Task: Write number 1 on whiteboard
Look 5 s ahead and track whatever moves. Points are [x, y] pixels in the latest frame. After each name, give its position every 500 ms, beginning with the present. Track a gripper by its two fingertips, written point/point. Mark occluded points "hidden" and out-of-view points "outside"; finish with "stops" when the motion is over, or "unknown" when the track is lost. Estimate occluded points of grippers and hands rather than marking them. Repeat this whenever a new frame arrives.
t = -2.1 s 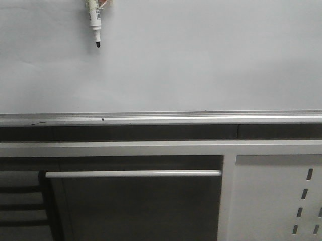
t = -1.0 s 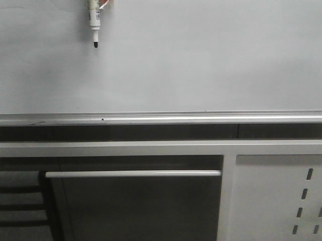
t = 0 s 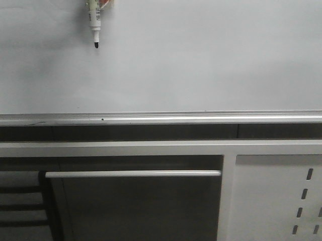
white marker with red magnet: [96, 14] [96, 14] [120, 19] [177, 29] [209, 42] [224, 59] [232, 62] [235, 56] [236, 45] [267, 23] [248, 7]
black gripper: outside outside [125, 15]/[121, 12] [182, 36]/[176, 31] [213, 58]/[204, 52] [227, 82]/[217, 74] [235, 85]/[224, 77] [238, 73]/[227, 66] [180, 8]/[135, 16] outside outside

